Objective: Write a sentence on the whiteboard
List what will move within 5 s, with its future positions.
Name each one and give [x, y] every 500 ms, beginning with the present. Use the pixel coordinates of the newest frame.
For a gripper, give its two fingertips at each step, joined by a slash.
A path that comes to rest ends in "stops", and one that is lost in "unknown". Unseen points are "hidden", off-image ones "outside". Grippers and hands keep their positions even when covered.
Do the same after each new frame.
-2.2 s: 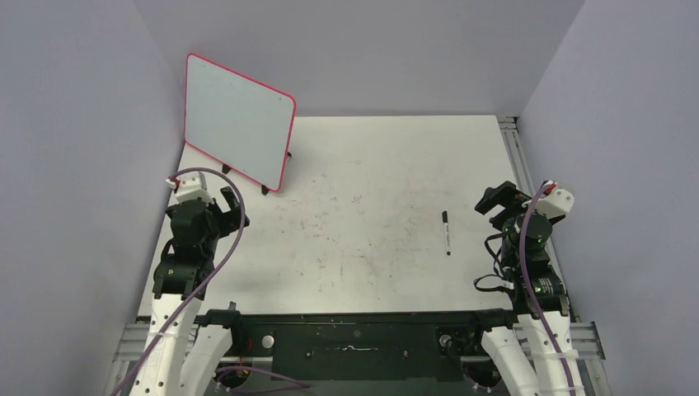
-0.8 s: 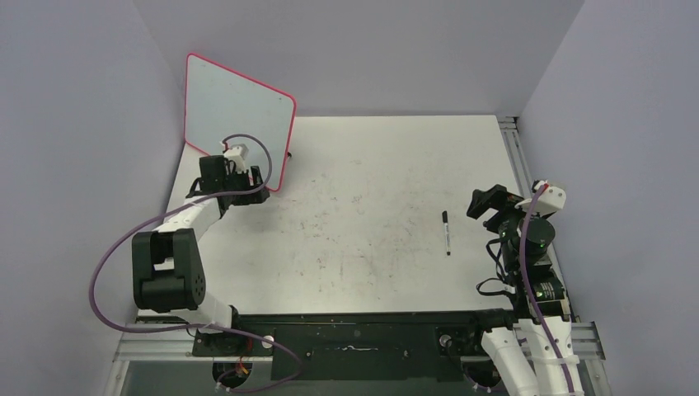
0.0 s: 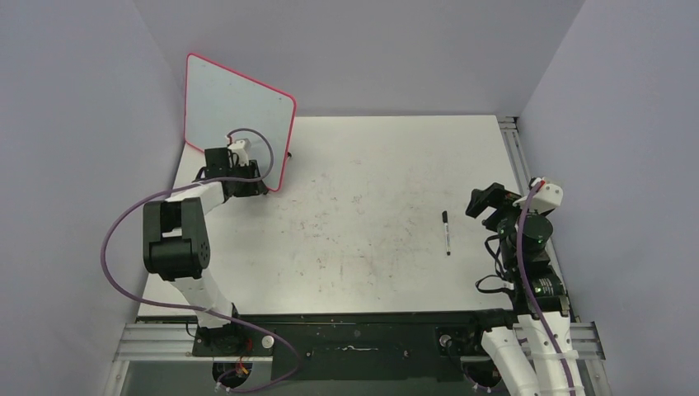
red-framed whiteboard: [237, 121] [237, 121] [237, 121] [237, 121] [238, 122] [243, 126] [255, 135] [265, 141] [277, 148] [284, 152] [284, 152]
robot's left gripper: [255, 188]/[265, 188] [258, 184]/[266, 183] [259, 187]/[266, 186] [263, 187]/[267, 187] [265, 187]/[269, 188] [275, 191]/[278, 192] [285, 201]/[289, 202] [293, 207]/[297, 209] [306, 217]/[310, 219] [307, 225]/[317, 228] [282, 202]/[306, 207]
robot's right gripper: [475, 190]/[508, 202] [474, 190]/[507, 202] [474, 190]/[507, 202] [474, 190]/[507, 202] [474, 190]/[507, 202] [474, 190]/[507, 202] [470, 191]/[503, 201] [466, 191]/[498, 198] [457, 190]/[490, 195] [440, 195]/[470, 195] [413, 199]/[441, 195]

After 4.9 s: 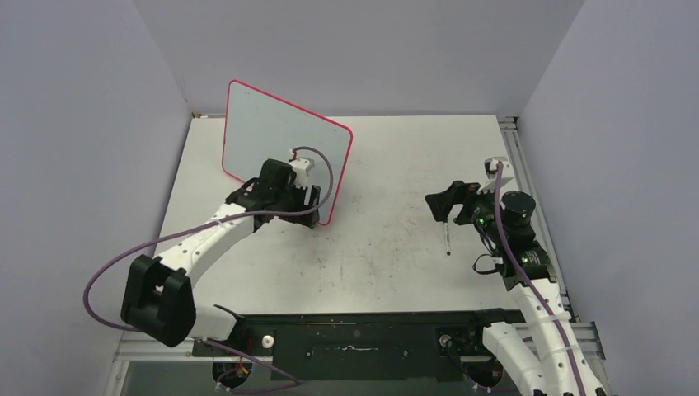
red-framed whiteboard: [284, 152] [284, 152] [284, 152] [284, 152] [284, 152] [291, 156] [300, 161] stops
robot's left gripper: [296, 211]/[317, 217] [240, 197]/[268, 195] [232, 199]/[261, 196] [228, 200]/[257, 195] [228, 200]/[257, 196] [228, 202]/[257, 197] [231, 204]/[259, 199] [240, 206]/[264, 203] [256, 199]/[270, 198] [261, 197]/[271, 198] [264, 198]/[271, 199]
robot's right gripper: [426, 197]/[454, 194] [360, 208]/[380, 200] [345, 199]/[360, 194] [331, 192]/[340, 189] [329, 190]/[331, 189] [336, 198]/[338, 197] [345, 205]/[348, 204] [347, 203]/[368, 195] [389, 195]/[415, 186] [395, 200]/[421, 191] [394, 200]/[421, 191]

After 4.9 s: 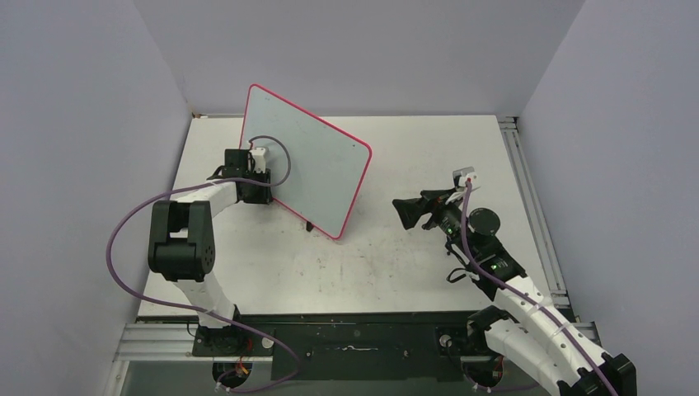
red-framed whiteboard: [300, 161] [300, 161] [302, 162] [305, 163] [308, 164] [306, 174] [309, 181] stops
robot's left gripper: [263, 198]/[271, 199] [265, 198]/[272, 199] [267, 199]/[272, 200] [273, 202]/[277, 203] [280, 210]/[285, 210] [289, 230]/[294, 230] [301, 240]/[306, 239] [308, 245]/[314, 244] [302, 242]/[326, 242] [301, 200]/[329, 207] [219, 189]/[250, 182]
robot's right gripper: [395, 200]/[422, 191] [395, 200]/[422, 191] [401, 199]/[428, 190] [405, 202]/[432, 192] [406, 202]/[434, 192] [406, 204]/[433, 194] [408, 205]/[435, 197] [412, 208]/[441, 202] [422, 208]/[455, 210] [435, 222]/[462, 230] [437, 225]/[465, 234]

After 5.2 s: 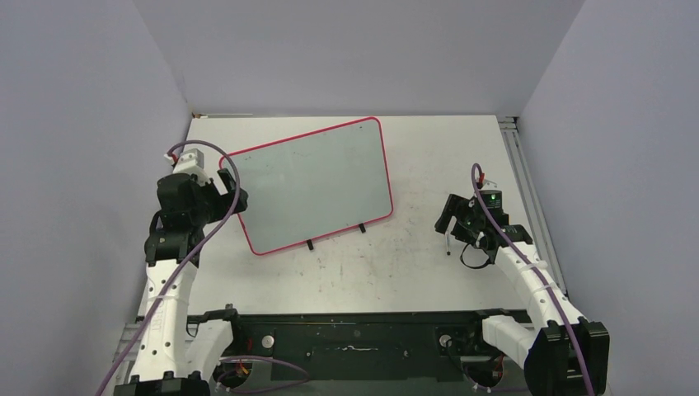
white marker pen: [447, 233] [447, 233] [447, 233] [447, 233] [447, 233] [447, 233] [446, 233] [443, 233] [423, 242] [378, 278] [362, 299]
black marker cap: hidden hidden hidden hidden hidden hidden [444, 216] [443, 214] [421, 223] [366, 263] hidden
robot's left gripper: [216, 202]/[246, 192] [227, 203]/[254, 194] [236, 205]/[262, 197] [241, 206]/[268, 200] [249, 208]/[276, 203] [224, 210]/[257, 202] [223, 208]/[257, 202] [227, 205]/[262, 202] [280, 209]/[310, 228] [338, 266]/[345, 304] [344, 289]/[345, 318]
robot's right gripper: [437, 225]/[465, 234] [437, 225]/[464, 234] [437, 224]/[465, 234] [436, 226]/[464, 235] [437, 227]/[463, 236] [439, 240]/[456, 244] [441, 242]/[451, 245] [443, 241]/[446, 241] [421, 246]/[425, 247] [380, 290]/[383, 289] [367, 310]/[369, 308]

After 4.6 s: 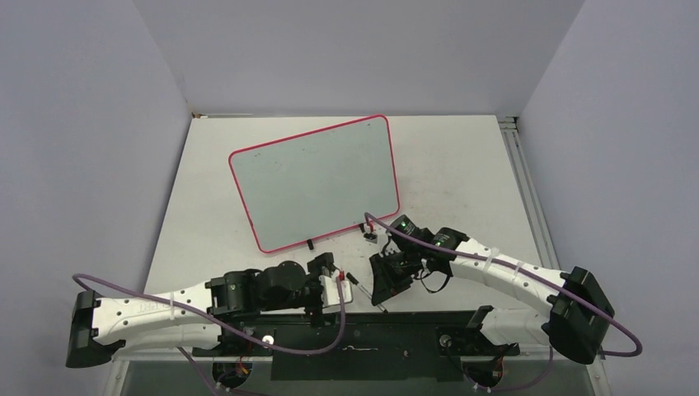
white marker pen: [367, 293] [361, 301] [358, 305] [353, 273] [350, 268] [350, 272] [353, 272] [359, 271] [368, 269] [388, 252] [412, 224]
robot's left gripper: [340, 271]/[345, 310] [344, 289]/[345, 315] [343, 300]/[343, 306] [335, 278]/[337, 283] [340, 286]/[340, 291] [341, 292]/[341, 296] [341, 291]/[342, 296] [341, 293]/[342, 297] [354, 274]/[355, 279] [338, 278]/[339, 282] [317, 264]/[321, 266]
robot's right gripper: [374, 302]/[377, 301] [366, 311]/[368, 310] [365, 317]/[367, 315] [358, 290]/[378, 277] [343, 283]/[358, 274] [342, 283]/[347, 280] [342, 288]/[348, 284] [346, 289]/[348, 287] [364, 270]/[366, 268] [383, 262]/[385, 260] [416, 219]/[420, 217]

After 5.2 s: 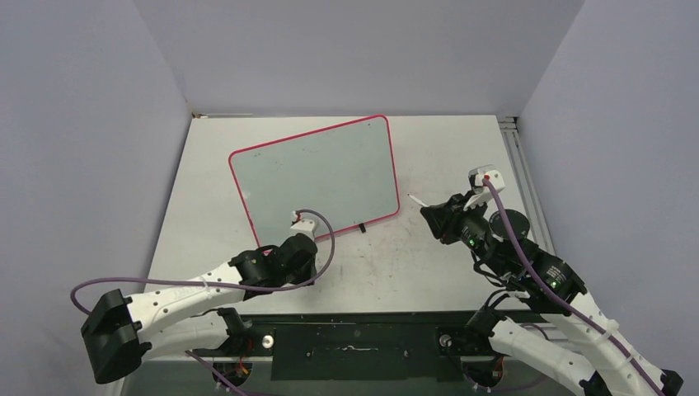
white marker pen: [425, 207] [418, 215] [417, 217] [402, 216] [364, 212] [325, 208] [294, 196] [277, 184] [278, 177] stops
robot's left gripper: [311, 271]/[315, 272] [306, 280]/[309, 281] [298, 281]/[318, 284] [306, 240]/[335, 247] [250, 180]/[280, 180] [217, 176]/[241, 170] [223, 164]/[235, 161] [228, 165]/[238, 162] [234, 164]/[240, 162] stops
robot's right gripper: [422, 208]/[426, 207] [415, 216]/[419, 215] [413, 220]/[418, 219] [413, 219]/[418, 218] [388, 209]/[392, 208] [328, 215]/[331, 213] [283, 195]/[287, 193] [277, 185]/[280, 183] [276, 179]/[280, 177] stops

